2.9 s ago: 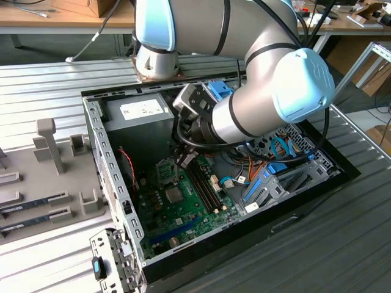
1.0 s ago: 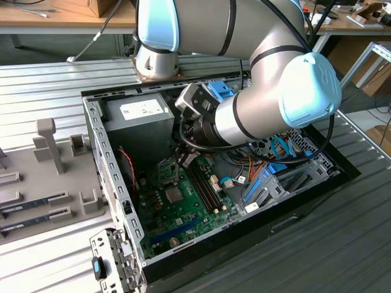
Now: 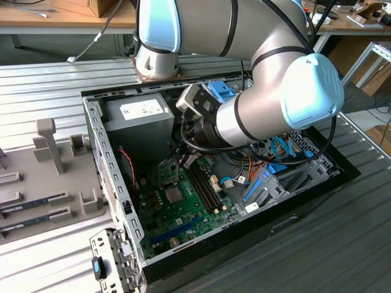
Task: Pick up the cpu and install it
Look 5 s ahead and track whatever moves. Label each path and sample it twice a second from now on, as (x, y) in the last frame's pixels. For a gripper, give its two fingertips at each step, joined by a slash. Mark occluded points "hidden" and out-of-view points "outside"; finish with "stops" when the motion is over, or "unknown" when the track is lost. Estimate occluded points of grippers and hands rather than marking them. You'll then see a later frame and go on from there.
gripper: (175, 151)/(175, 152) (176, 151)/(175, 152) (176, 152)/(176, 152) (176, 151)/(176, 152) (176, 151)/(176, 152) (177, 153)/(177, 154) (177, 155)/(177, 155) (178, 157)/(178, 157) (178, 158)/(178, 158) (179, 160)/(179, 160) (179, 162)/(179, 162)

